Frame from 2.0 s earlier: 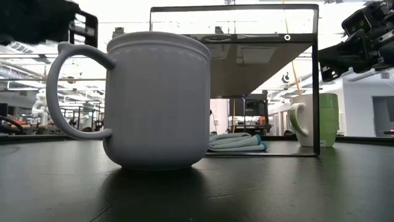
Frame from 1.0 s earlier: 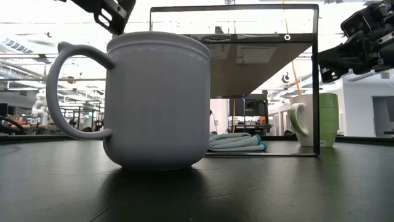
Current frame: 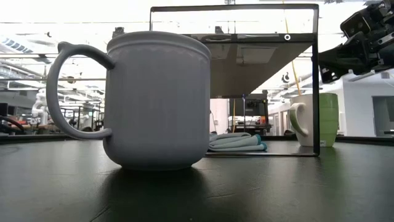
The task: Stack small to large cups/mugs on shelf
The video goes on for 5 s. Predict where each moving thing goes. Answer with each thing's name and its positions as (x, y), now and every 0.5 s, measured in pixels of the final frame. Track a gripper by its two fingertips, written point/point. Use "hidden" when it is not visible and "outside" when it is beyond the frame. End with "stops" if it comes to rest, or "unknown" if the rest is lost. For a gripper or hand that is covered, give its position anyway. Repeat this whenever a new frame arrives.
grey mug: (148, 100) (148, 100) (148, 100) (148, 100) (148, 100) (148, 100) (148, 100) (148, 100) (148, 100) (149, 100) (150, 75)
left gripper: outside outside outside outside outside (132, 4)/(154, 7) (128, 24)/(149, 26) (125, 45)/(145, 44) (123, 54)/(141, 53) (128, 56)/(138, 54) (130, 57)/(137, 55)

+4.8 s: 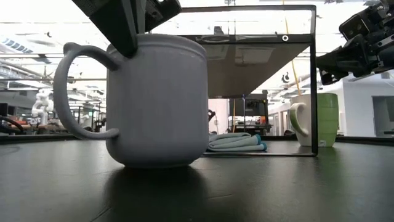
grey mug: (149, 101) (152, 38) (154, 0) hidden hidden hidden (100, 9) (98, 25) (124, 31) (161, 28) (185, 23)
left gripper: (130, 57)/(137, 55) outside outside outside outside outside outside (81, 11)/(83, 14) (110, 18)/(112, 20) (151, 17)/(153, 19) (178, 14)/(180, 16)

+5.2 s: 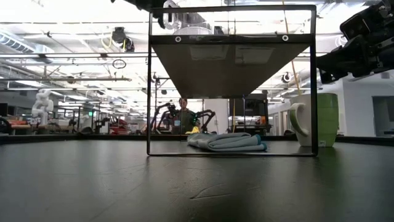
grey mug: (187, 22) (187, 20) (187, 21) (187, 21) (187, 21) (188, 23) (189, 24) (190, 25) (191, 35) hidden hidden
left gripper: (181, 12)/(183, 14) (187, 18)/(189, 17) (191, 23)/(193, 22) (191, 23)/(193, 22) (192, 23)/(194, 22) (192, 24)/(194, 23) (193, 26)/(196, 25) (191, 26)/(199, 25) (191, 13)/(208, 13) outside outside

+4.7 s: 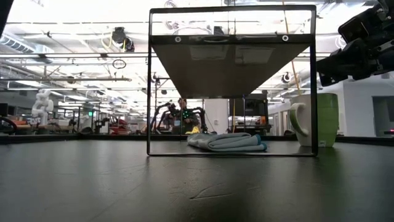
left gripper: outside outside (134, 19)/(132, 17) (129, 44)/(127, 42) (122, 55)/(120, 53) (116, 47)/(115, 45) (112, 36)/(110, 34) (110, 40)/(108, 38) stops
right gripper: (310, 67)/(311, 64) (310, 67)/(311, 65) (310, 68)/(311, 66) (310, 60)/(311, 57) (310, 36)/(311, 34) (310, 32)/(311, 29) (310, 32)/(311, 30) (308, 21)/(310, 18) (312, 24)/(315, 21) (320, 50)/(313, 37) (327, 67)/(308, 50)

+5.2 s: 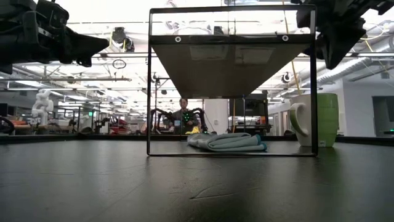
green and white mug: (315, 120) (315, 120) (315, 120) (315, 120) (315, 120) (315, 120) (319, 118) (319, 115) (313, 99) (307, 82) (301, 65)
right gripper: (330, 69)/(307, 53) (324, 76)/(301, 56) (317, 84)/(298, 61) (316, 94)/(303, 73) (319, 100)/(310, 86) (319, 104)/(311, 97) (318, 102)/(313, 101) (316, 101)/(313, 99) (316, 86)/(313, 84) (315, 71)/(312, 69) (314, 56)/(311, 54)

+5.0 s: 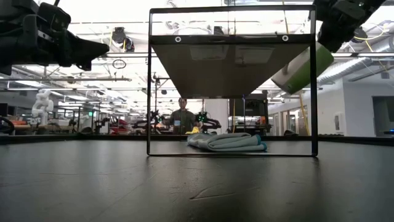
green and white mug: (301, 65) (288, 45) (268, 12) (247, 17) (235, 32) (233, 39) (230, 46) hidden hidden hidden hidden
right gripper: (314, 56)/(311, 54) (302, 37)/(301, 35) (283, 7)/(282, 4) (260, 14)/(259, 11) (245, 28)/(244, 26) (243, 35)/(241, 32) (239, 41)/(238, 39) (239, 44)/(238, 41) (238, 47)/(236, 44) (235, 50)/(233, 47) (232, 51)/(229, 49)

